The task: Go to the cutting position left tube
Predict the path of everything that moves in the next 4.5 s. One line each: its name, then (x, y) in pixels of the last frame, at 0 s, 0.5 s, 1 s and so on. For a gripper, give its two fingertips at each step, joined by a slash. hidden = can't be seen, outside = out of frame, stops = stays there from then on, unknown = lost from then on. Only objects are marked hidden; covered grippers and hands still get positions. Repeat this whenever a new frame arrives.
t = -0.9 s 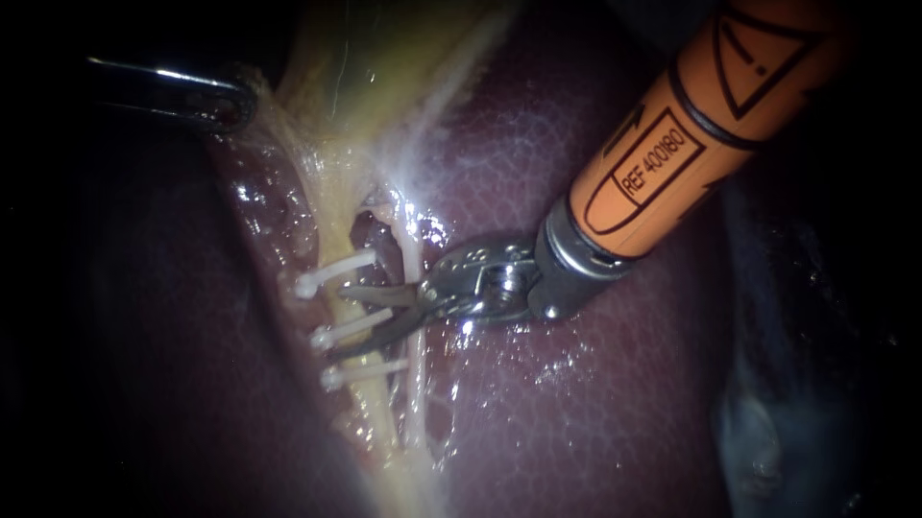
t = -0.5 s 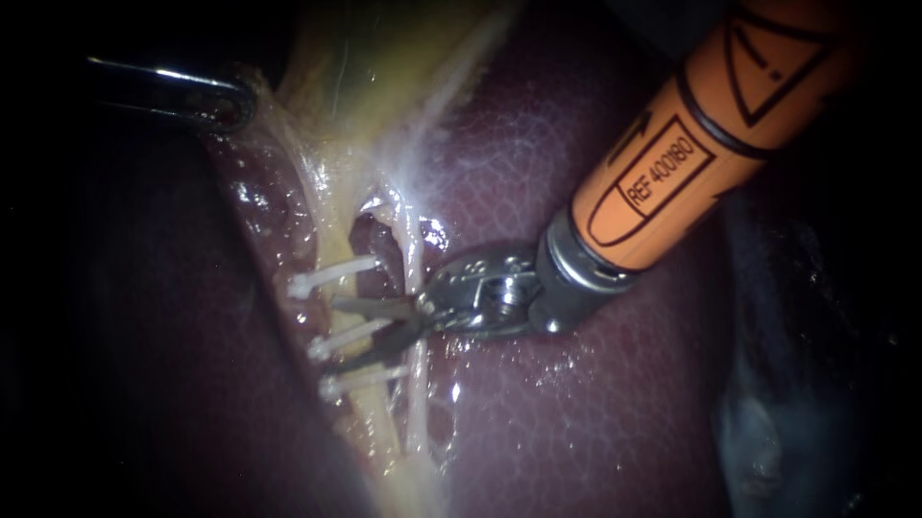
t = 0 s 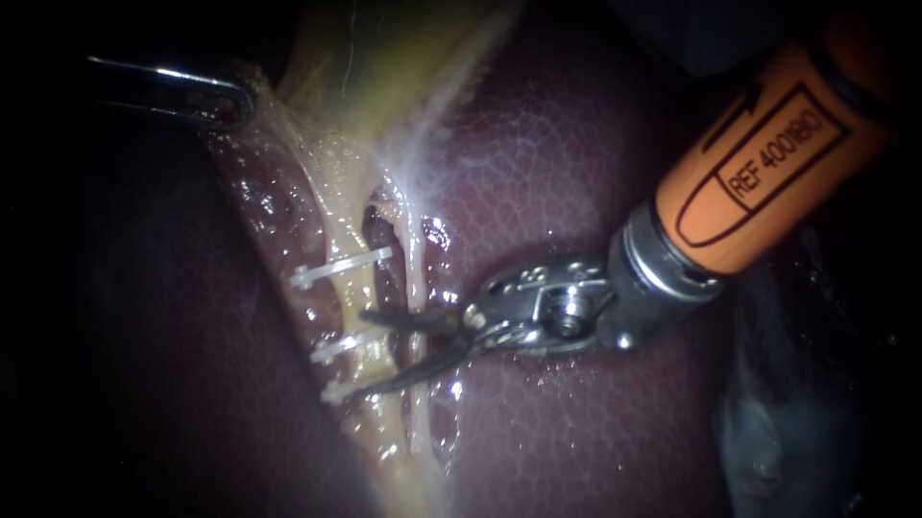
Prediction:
yellow tube (cystic duct): (362, 319) (362, 319) (362, 319) (362, 319) (362, 319) (362, 319) (362, 319) (362, 319) (353, 319) (342, 319)
white plastic clip: (341, 266) (341, 266) (341, 266) (341, 266) (341, 266) (341, 266) (341, 266) (341, 266) (332, 266) (318, 265)
right gripper: (360, 315)/(347, 394) (388, 297)/(377, 372) (408, 281)/(405, 347) (399, 282)/(402, 337) (419, 281)/(429, 345) (402, 283)/(416, 343) (384, 287)/(394, 340) (345, 290)/(346, 340) (285, 292)/(302, 341) (243, 294)/(268, 348)

